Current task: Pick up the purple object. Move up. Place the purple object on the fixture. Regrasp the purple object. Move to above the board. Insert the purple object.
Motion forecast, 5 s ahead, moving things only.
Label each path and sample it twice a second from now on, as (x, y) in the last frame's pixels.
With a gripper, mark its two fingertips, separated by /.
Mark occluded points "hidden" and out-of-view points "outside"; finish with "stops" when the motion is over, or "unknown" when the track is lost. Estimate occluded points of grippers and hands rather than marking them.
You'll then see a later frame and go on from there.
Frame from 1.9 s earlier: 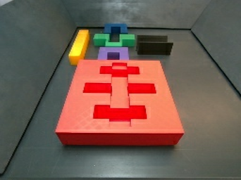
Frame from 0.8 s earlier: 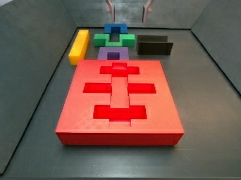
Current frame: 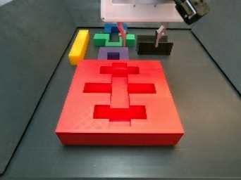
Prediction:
gripper: (155, 44)/(126, 44) (159, 49)/(130, 49) (149, 47)/(122, 47) (143, 52)/(117, 52) (140, 56)/(114, 54) (138, 60)/(113, 57) (136, 65)/(111, 63) (129, 65)/(118, 64) stops

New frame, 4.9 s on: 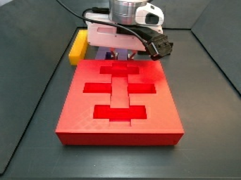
purple U-shaped block: (111, 57) (110, 46) (118, 42) (137, 32) (151, 21) (158, 11) (160, 11) (159, 19) (155, 29) (154, 34) (155, 36)
gripper: (128, 66)/(116, 65) (128, 54)/(115, 53) (135, 48)/(122, 48) (156, 33)/(143, 34) (175, 12)/(160, 14) outside/(167, 1) (181, 0)/(168, 1) (177, 15)/(165, 15) (172, 25)/(161, 25) (170, 29)/(159, 30) (174, 31)/(163, 32)

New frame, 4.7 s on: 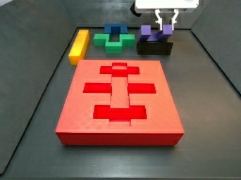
gripper: (172, 30)/(161, 31) (173, 31)/(162, 32) (182, 28)/(157, 29) (190, 8)/(162, 10) (198, 5)/(168, 8) (209, 2)/(177, 5) outside/(182, 1) outside/(184, 2) (211, 6)/(178, 14) (204, 13)/(174, 22) (200, 17)/(171, 25)

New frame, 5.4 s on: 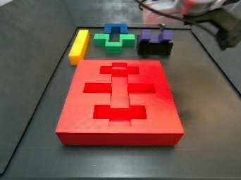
gripper: (189, 24)/(161, 28) (181, 28)/(155, 30) (178, 37)/(153, 37) (178, 35)/(154, 35) (177, 37)/(153, 36) (178, 36)/(153, 36) (174, 36)/(159, 36) (170, 36)/(160, 35) (171, 36)/(160, 36) (170, 36)/(159, 36) (178, 2)/(165, 1)

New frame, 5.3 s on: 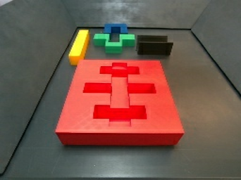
purple U-shaped block: hidden hidden hidden hidden (103, 4) (107, 21) (128, 47) (128, 59) (123, 67) (122, 70) (120, 75)
gripper: outside outside outside outside outside outside (165, 37)/(136, 36) (170, 38)/(144, 38) (159, 52)/(134, 53) (157, 53)/(133, 55) (153, 61)/(129, 63)

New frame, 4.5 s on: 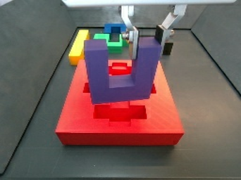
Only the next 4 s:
purple U-shaped block: (122, 70) (120, 75) (118, 80) (117, 88) (119, 90) (119, 90) (119, 94) (122, 99) (122, 109)
gripper: (157, 53)/(133, 55) (153, 61)/(129, 63) (151, 68)/(128, 69) (150, 74)/(126, 75) (153, 79)/(131, 80) (150, 78)/(128, 78) (151, 80)/(129, 81) (154, 88)/(132, 88) (151, 100)/(131, 100)

